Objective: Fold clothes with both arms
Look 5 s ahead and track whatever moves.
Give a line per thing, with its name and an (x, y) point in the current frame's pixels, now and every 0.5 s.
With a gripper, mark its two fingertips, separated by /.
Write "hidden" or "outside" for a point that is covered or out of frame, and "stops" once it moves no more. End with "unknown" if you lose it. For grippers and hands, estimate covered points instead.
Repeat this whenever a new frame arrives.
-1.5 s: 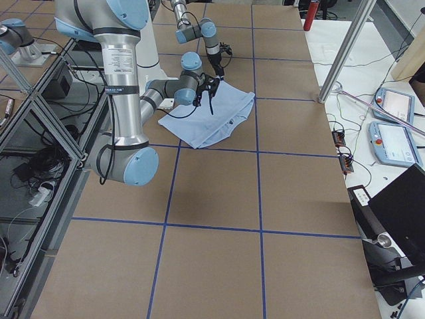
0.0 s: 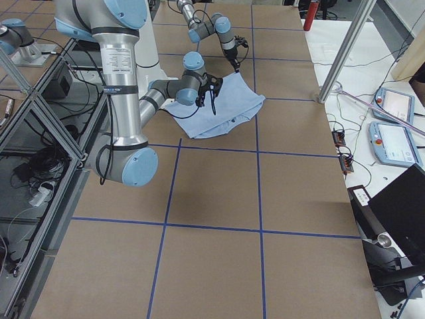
light blue shirt: (216, 108) (228, 105) (240, 102) stops
robot's left gripper: (235, 72)/(235, 72) (257, 71)/(258, 71) (276, 75)/(276, 75) (282, 78)/(282, 78) (284, 73)/(285, 77) (279, 66)/(280, 73) (270, 55)/(270, 61) (269, 54)/(268, 60) stops
robot's right gripper: (209, 90)/(203, 105) (211, 93)/(205, 108) (212, 96)/(206, 110) (214, 96)/(208, 110) (215, 97)/(210, 111) (219, 96)/(215, 108) (217, 101)/(215, 112) (208, 102)/(208, 112) (205, 105)/(205, 114) (204, 107)/(204, 116) (205, 109)/(206, 118)

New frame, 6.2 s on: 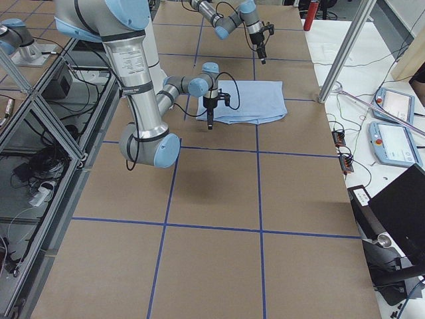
robot's left gripper: (265, 58)/(264, 64) (265, 58)/(264, 64) (265, 58)/(264, 63) (265, 57)/(264, 63) (265, 57)/(264, 63) (265, 57)/(264, 63) (265, 57)/(264, 63) (266, 58)/(264, 63) (266, 58)/(264, 63) (263, 59)/(263, 64) (243, 64)/(246, 68)
robot's right gripper: (209, 122)/(210, 131) (216, 115)/(217, 125) (232, 108)/(234, 117) (244, 110)/(246, 119) (245, 112)/(247, 121) (245, 114)/(247, 123) (246, 114)/(248, 124) (248, 115)/(249, 125) (250, 120)/(252, 129) (251, 115)/(253, 125) (244, 107)/(245, 119)

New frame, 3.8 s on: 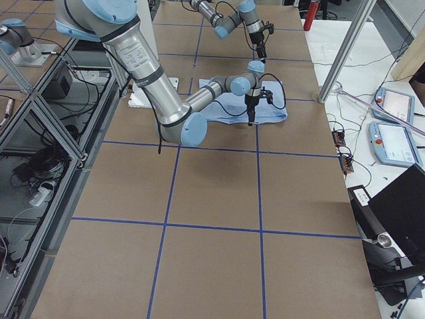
robot's left gripper: (266, 58)/(264, 63) (266, 58)/(264, 63) (255, 62)/(255, 66) (229, 69)/(233, 74) (208, 75)/(215, 80) (199, 76)/(206, 83) (197, 77)/(204, 84) (198, 78)/(203, 84) (198, 79)/(204, 84) (199, 80)/(204, 85) (201, 83)/(202, 83)
robot's right gripper: (249, 118)/(251, 128) (251, 118)/(253, 128) (250, 111)/(251, 121) (238, 101)/(237, 114) (225, 99)/(224, 112) (220, 99)/(218, 112) stops

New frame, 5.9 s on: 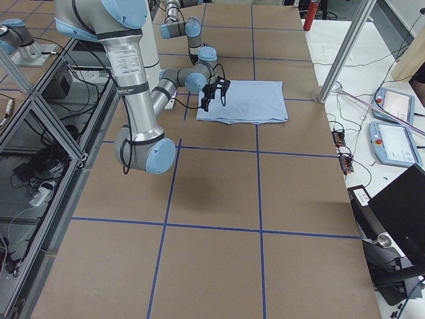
robot's right gripper: (212, 99)/(206, 111) (205, 102)/(196, 112) (204, 107)/(194, 116) (205, 109)/(197, 119) (207, 109)/(200, 119) (209, 110)/(202, 120) (210, 109)/(203, 119) (210, 110)/(203, 120) (209, 111)/(203, 121) stops

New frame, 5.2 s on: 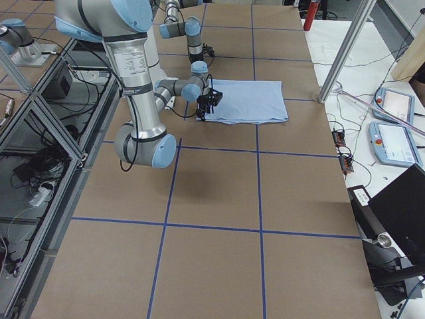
light blue shirt: (242, 102) (242, 102) (240, 101) (236, 100) (233, 98) (231, 98) (230, 98) (234, 99) (238, 100) (243, 100) (249, 100)
robot's left gripper: (201, 81)/(201, 81) (201, 81)/(201, 81) (201, 81)/(201, 81) (199, 78)/(199, 79) (186, 73)/(186, 73) (181, 68)/(181, 68) (207, 69)/(207, 70) (224, 71)/(224, 71) (228, 72)/(228, 72) (247, 76)/(247, 76) (262, 68)/(265, 71)
robot's right gripper: (208, 114)/(203, 121) (208, 115)/(205, 118) (209, 114)/(209, 114) (208, 109)/(207, 109) (194, 98)/(194, 98) (189, 96)/(188, 96) (208, 100)/(208, 100) (227, 103)/(227, 103) (237, 103)/(237, 104) (252, 105)/(252, 106) (271, 99)/(264, 107)

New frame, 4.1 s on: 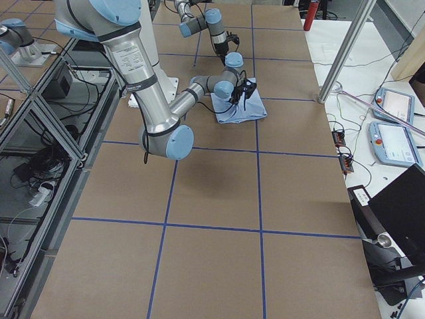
light blue shirt: (238, 100) (244, 100) (249, 100) stops
robot's left gripper: (229, 72)/(229, 72) (250, 75)/(250, 76) (262, 67)/(266, 70) (262, 60)/(266, 65) (267, 42)/(268, 48) (276, 17)/(274, 24) outside/(272, 2) outside outside outside outside
robot's right gripper: (238, 104)/(238, 104) (255, 105)/(254, 106) (273, 98)/(265, 107) (274, 95)/(265, 105) (273, 100)/(267, 111) (292, 128)/(292, 142) (289, 180)/(294, 200) (264, 209)/(270, 233) (248, 210)/(249, 235) (249, 203)/(247, 227) (252, 189)/(250, 212)

